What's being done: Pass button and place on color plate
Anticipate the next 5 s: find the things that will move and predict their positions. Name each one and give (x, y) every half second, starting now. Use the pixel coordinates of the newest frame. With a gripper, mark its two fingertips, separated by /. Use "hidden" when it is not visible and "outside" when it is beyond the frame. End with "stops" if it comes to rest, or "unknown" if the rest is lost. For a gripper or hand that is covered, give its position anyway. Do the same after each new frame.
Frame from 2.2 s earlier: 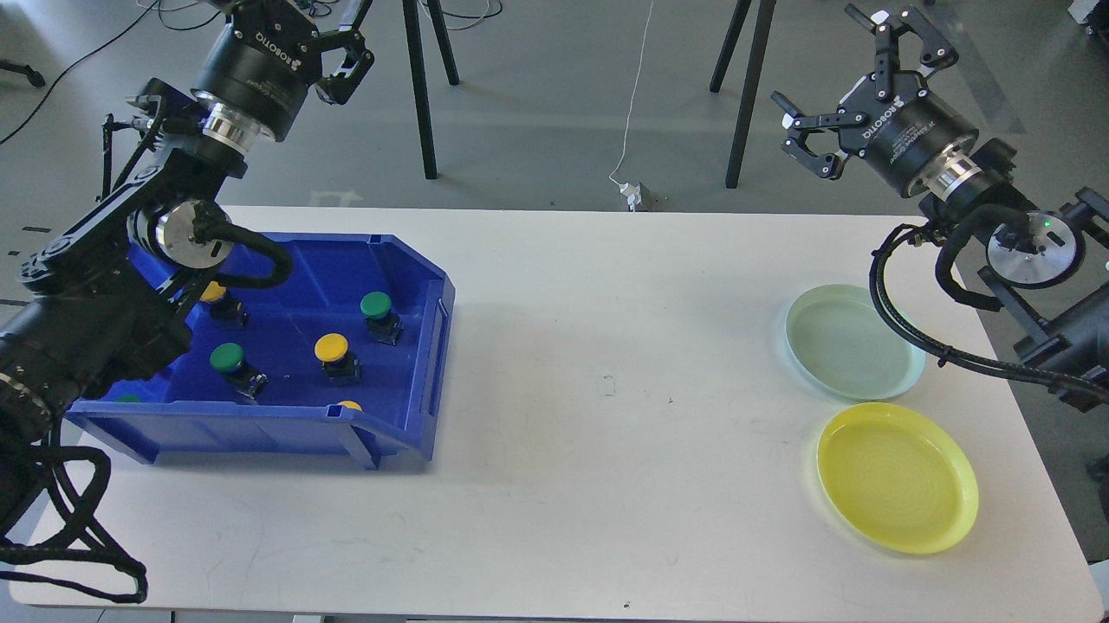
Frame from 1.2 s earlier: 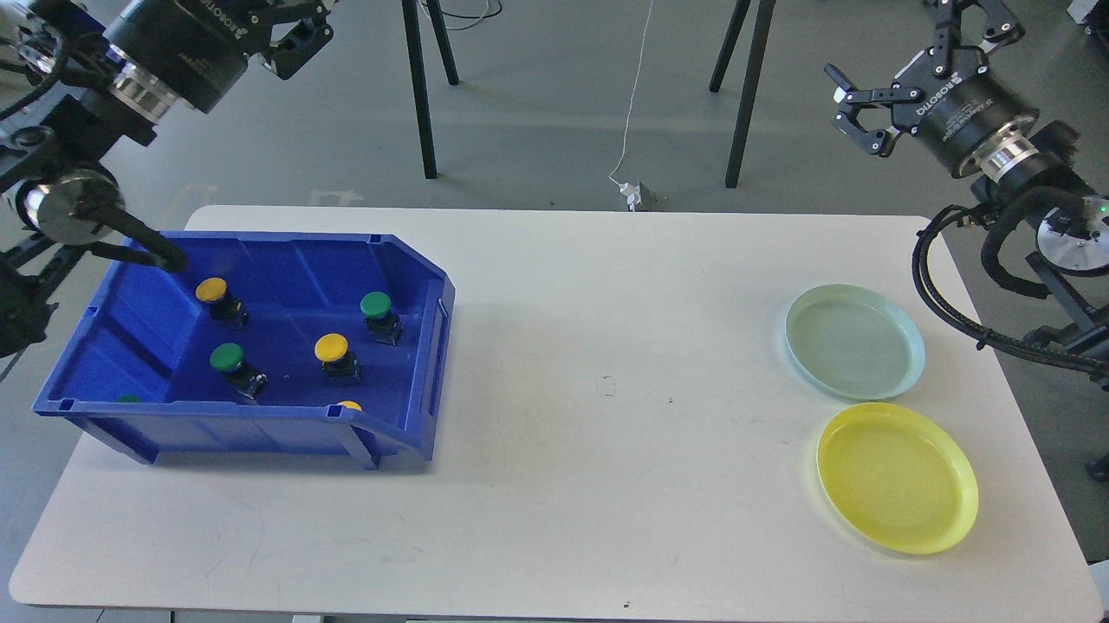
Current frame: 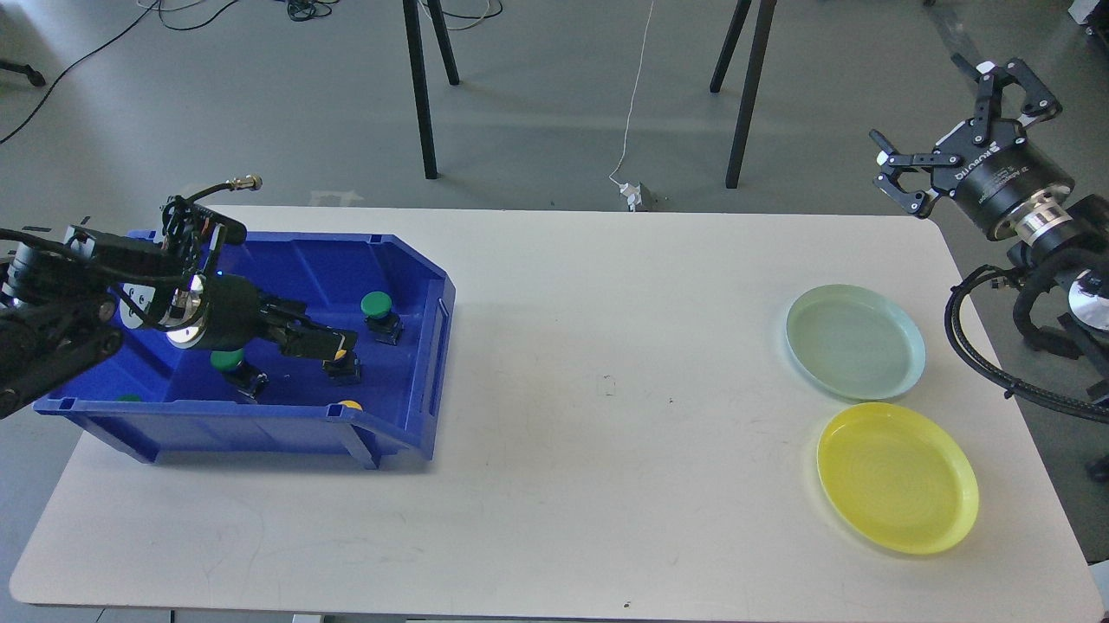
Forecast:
yellow push button: (336, 358) (337, 358) (339, 358) (378, 305) (450, 204) (573, 153) (620, 171) stops
robot's left gripper: (343, 342)/(294, 316) (353, 368)/(306, 345) (347, 364)/(313, 349) (333, 356)/(330, 355) (320, 194)/(317, 195) (569, 149)/(568, 153) (590, 165)/(589, 170) stops
robot's right gripper: (951, 58)/(875, 127) (948, 78)/(874, 145) (946, 90)/(874, 155) (949, 96)/(876, 161) (974, 79)/(894, 143) (836, 157)/(798, 242) (721, 167)/(681, 252) (675, 128)/(638, 217) (638, 140)/(624, 179) (657, 115)/(625, 194) (662, 116)/(626, 202)

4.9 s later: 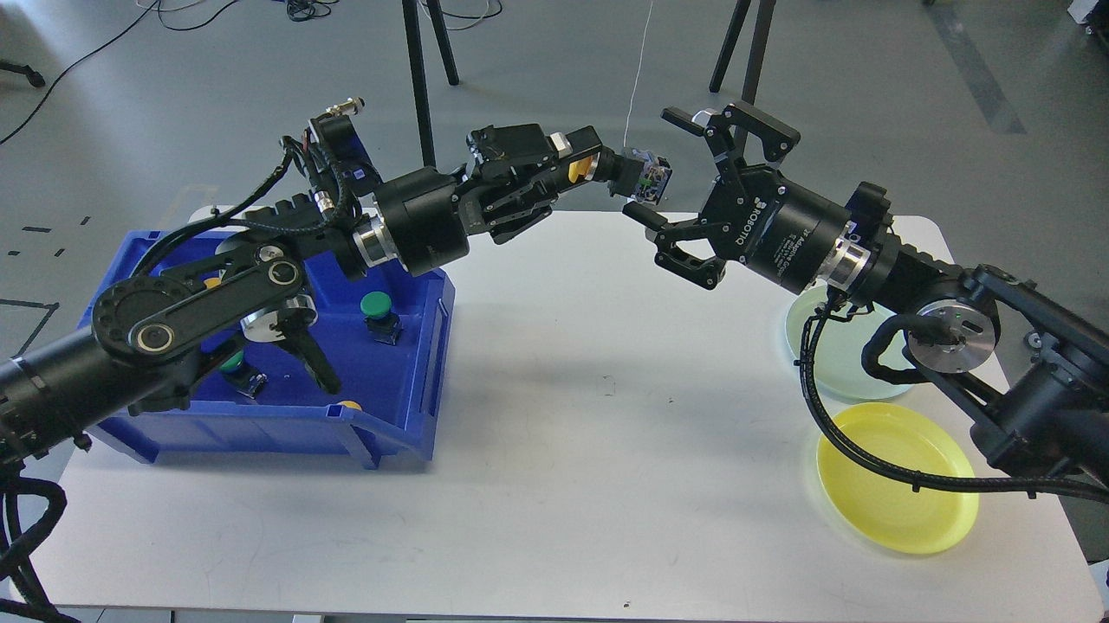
yellow push button: (620, 173) (620, 173) (620, 170) (620, 161) (615, 170) (630, 175) (753, 245) (925, 448) (886, 454) (854, 459) (854, 459)
robot's left gripper: (590, 167)/(589, 171) (590, 166)/(589, 171) (590, 166)/(590, 170) (589, 157)/(588, 161) (587, 158)/(586, 164) (584, 138)/(580, 188) (561, 110)/(565, 174) (555, 106)/(561, 171) (416, 38)/(434, 107) (281, 277)/(233, 264) (245, 354)/(193, 336)
robot's right gripper: (663, 113)/(627, 200) (661, 120)/(627, 206) (665, 117)/(632, 204) (631, 134)/(608, 211) (617, 153)/(611, 173) (616, 165)/(614, 171) (791, 232)/(790, 236) (937, 446)/(936, 463) (935, 430)/(931, 505) (1020, 157)/(939, 236) (1022, 155)/(938, 234)

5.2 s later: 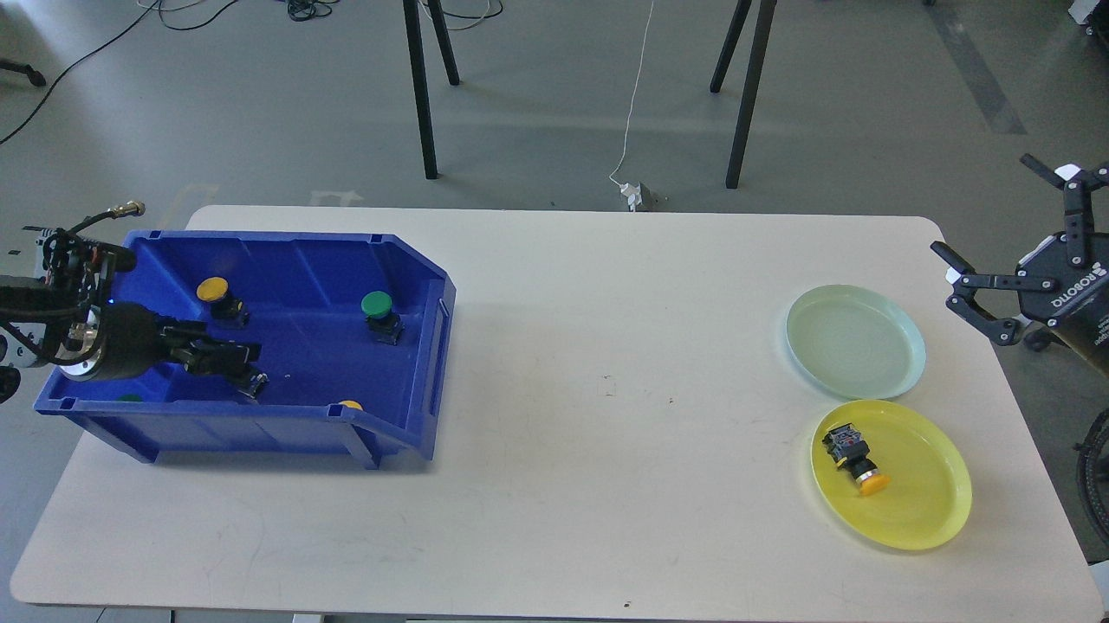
green push button: (237, 370) (240, 370) (245, 369) (256, 321) (399, 237) (563, 168) (568, 171) (570, 173) (569, 168) (575, 162) (708, 232)
robot's left gripper: (250, 357)/(198, 339) (258, 367)/(208, 354) (251, 367)/(223, 359) (248, 335)/(245, 334) (372, 161)/(370, 162) (537, 157)/(536, 160) (541, 160)/(540, 163) (541, 162)/(540, 165) (541, 161)/(540, 165) (536, 142)/(528, 182) (533, 135)/(526, 178)
robot's right gripper: (1020, 161)/(937, 239) (1018, 175)/(937, 252) (1019, 184)/(939, 260) (1024, 186)/(943, 261) (939, 210)/(884, 290) (750, 151)/(720, 247) (643, 151)/(613, 243) (621, 128)/(589, 219) (586, 163)/(581, 177) (588, 161)/(588, 163) (775, 195)/(774, 196)

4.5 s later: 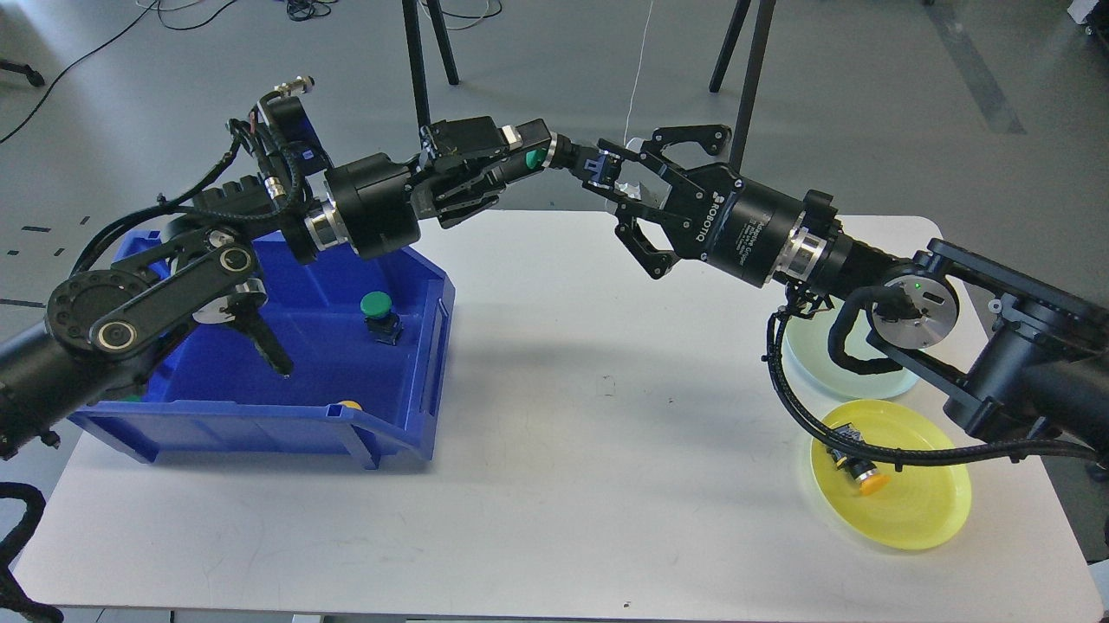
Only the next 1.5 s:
green push button: (575, 161) (721, 239) (866, 316) (910, 337)
robot's right gripper: (591, 159)/(590, 161) (801, 211)/(800, 212) (965, 333)/(957, 347) (935, 300)/(905, 363)

